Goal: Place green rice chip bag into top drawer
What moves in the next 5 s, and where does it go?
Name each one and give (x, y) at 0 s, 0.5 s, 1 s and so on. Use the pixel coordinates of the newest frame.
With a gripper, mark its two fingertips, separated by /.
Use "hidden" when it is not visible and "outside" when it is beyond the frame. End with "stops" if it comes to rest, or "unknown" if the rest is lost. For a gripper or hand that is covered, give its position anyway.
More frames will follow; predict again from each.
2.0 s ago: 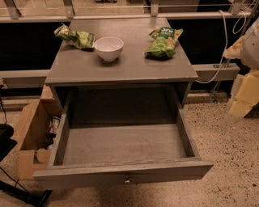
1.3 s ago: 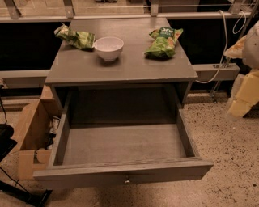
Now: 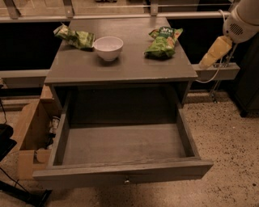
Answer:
green rice chip bag: (163, 43) (163, 43) (163, 43) (163, 43) (163, 43) (163, 43) (163, 43) (163, 43) (163, 44) (164, 42) (168, 36)
robot gripper with yellow fingers: (201, 67)/(206, 61) (196, 64)/(202, 59) (186, 55)/(194, 49) (173, 42)/(187, 36) (157, 35)/(178, 32) (150, 41)/(175, 39) (148, 46)/(173, 45) (150, 48)/(171, 46) (152, 48)/(169, 46) (155, 46)/(168, 44) (161, 39)/(171, 38)

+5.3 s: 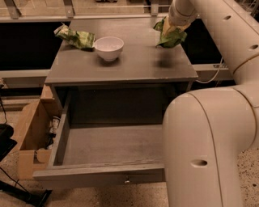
green rice chip bag: (171, 32) (172, 31) (181, 29) (188, 54) (195, 79) (192, 99) (169, 108) (149, 115) (146, 120) (146, 121) (150, 126)
robot gripper with yellow fingers: (164, 35)/(172, 34) (167, 33)/(174, 32) (176, 31)/(183, 30) (185, 55)/(192, 54) (194, 80)/(201, 78) (193, 99)/(200, 97) (171, 108)/(178, 106) (151, 115)/(157, 114) (147, 122)/(153, 120) (147, 122)/(154, 121) (144, 121)/(156, 120)

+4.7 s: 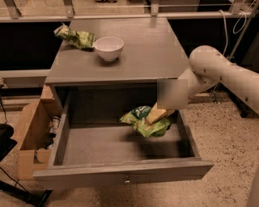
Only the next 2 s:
green rice chip bag: (146, 122) (152, 128) (159, 135) stops
robot gripper with yellow fingers: (147, 123)/(154, 121) (143, 121)/(157, 120) (140, 119)/(161, 118) (145, 114)/(165, 111) (162, 98)/(178, 90)

